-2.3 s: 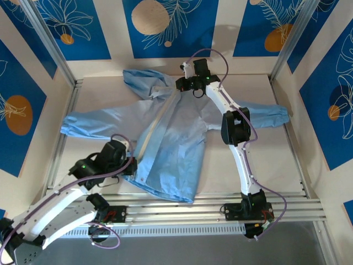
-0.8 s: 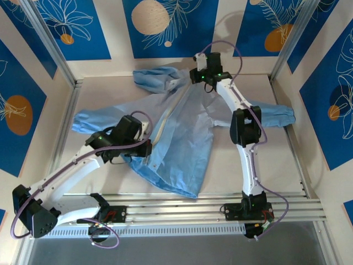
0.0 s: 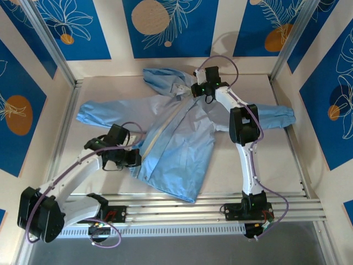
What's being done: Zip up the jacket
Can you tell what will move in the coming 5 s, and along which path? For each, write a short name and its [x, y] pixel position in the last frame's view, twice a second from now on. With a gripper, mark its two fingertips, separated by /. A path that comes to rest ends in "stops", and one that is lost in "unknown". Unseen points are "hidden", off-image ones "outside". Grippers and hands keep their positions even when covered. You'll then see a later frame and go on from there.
light blue hooded jacket: [179, 130] [178, 130] [176, 131] [174, 132] [174, 134] stops
robot's left gripper: [140, 164]/[140, 163] [137, 163]/[137, 163] [135, 167]/[135, 167] [133, 171]/[134, 171] [132, 169]/[133, 169] [140, 141]/[150, 142] [171, 112]/[180, 116] [179, 111]/[180, 112] [179, 111]/[180, 112] [178, 112]/[178, 113] [174, 113]/[175, 114]
robot's right gripper: [193, 88]/[193, 88] [189, 80]/[190, 80] [187, 83]/[187, 83] [190, 89]/[190, 89] [191, 88]/[191, 88] [190, 88]/[190, 88] [189, 87]/[189, 87] [189, 88]/[191, 88] [189, 90]/[189, 90] [187, 89]/[188, 89] [186, 89]/[186, 89]

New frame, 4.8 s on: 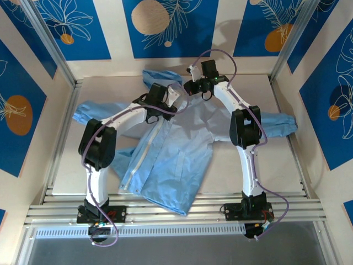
light blue hooded jacket: [173, 136] [175, 135] [176, 134] [176, 134] [176, 134] [176, 134] [176, 134] [172, 130] [162, 140] [157, 146] [156, 148]
robot's left gripper: [175, 111]/[176, 112] [170, 114]/[176, 118] [166, 94]/[170, 94] [179, 96]/[182, 96] [181, 87]/[186, 87] [163, 84]/[170, 84] [175, 105]/[184, 110] [172, 105]/[173, 106] [163, 115]/[164, 116] [160, 128]/[160, 128] [159, 130]/[160, 131]
robot's right gripper: [185, 88]/[186, 88] [188, 89]/[189, 89] [193, 88]/[193, 88] [190, 88]/[191, 87] [186, 88]/[186, 88] [187, 87]/[187, 87] [187, 87]/[187, 87] [185, 86]/[185, 86] [176, 92]/[176, 92] [175, 100]/[175, 100] [179, 94]/[179, 94]

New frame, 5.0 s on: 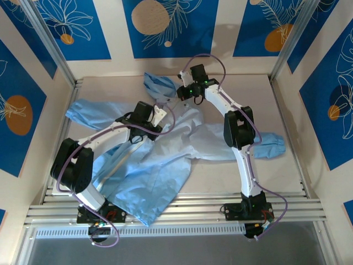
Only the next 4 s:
light blue hooded jacket: [156, 148] [163, 136] [167, 126] stops
robot's left gripper: [159, 130]/[160, 131] [165, 118]/[165, 119] [163, 99]/[165, 100] [151, 83]/[163, 91] [112, 106]/[132, 109] [104, 130]/[124, 132] [99, 134]/[119, 134] [103, 128]/[122, 129] [104, 125]/[123, 126]
robot's right gripper: [179, 94]/[179, 93] [189, 84]/[189, 84] [198, 75]/[199, 75] [197, 77]/[210, 75] [201, 102]/[218, 98] [226, 124]/[246, 123] [222, 126]/[240, 125] [222, 124]/[239, 123] [222, 123]/[240, 122]

